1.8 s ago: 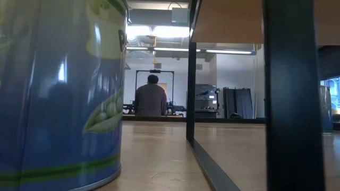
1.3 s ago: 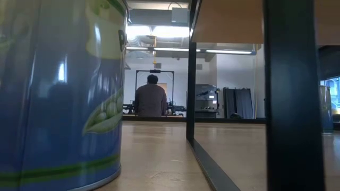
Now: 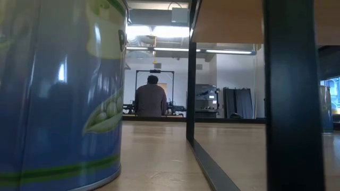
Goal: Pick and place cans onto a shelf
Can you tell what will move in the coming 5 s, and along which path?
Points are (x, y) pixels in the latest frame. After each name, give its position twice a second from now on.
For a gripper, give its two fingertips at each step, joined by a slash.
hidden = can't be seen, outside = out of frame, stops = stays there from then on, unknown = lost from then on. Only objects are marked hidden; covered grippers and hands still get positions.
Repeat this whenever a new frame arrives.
blue can of peas: (51, 87) (51, 87) (51, 87) (51, 87) (51, 87) (51, 87) (51, 87) (57, 84) (96, 57) (143, 54) (168, 86)
left gripper: outside outside outside outside outside outside outside outside outside (147, 41)/(143, 41) (163, 74)/(159, 74)

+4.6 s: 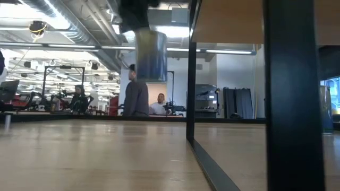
blue can of peas: (151, 56) (172, 94) (175, 107) stops
left gripper: (147, 41)/(143, 41) (167, 82)/(164, 82) (173, 92)/(169, 92) (183, 79)/(178, 78) outside outside outside outside outside outside outside
right gripper: outside outside outside outside outside outside outside outside outside (184, 61)/(189, 64) (185, 73)/(189, 77)

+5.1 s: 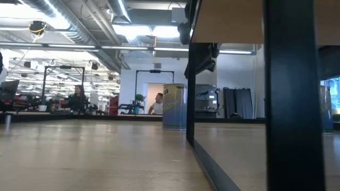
right gripper: (185, 76)/(189, 80) (183, 85)/(187, 87) (181, 89)/(184, 91) (178, 90)/(182, 91) outside outside outside outside outside outside outside

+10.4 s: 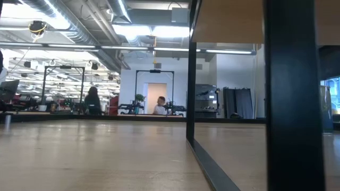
right gripper: outside outside outside (300, 82)/(305, 82) (303, 88)/(308, 88) (305, 92)/(309, 92) (297, 90)/(301, 90) outside outside outside outside

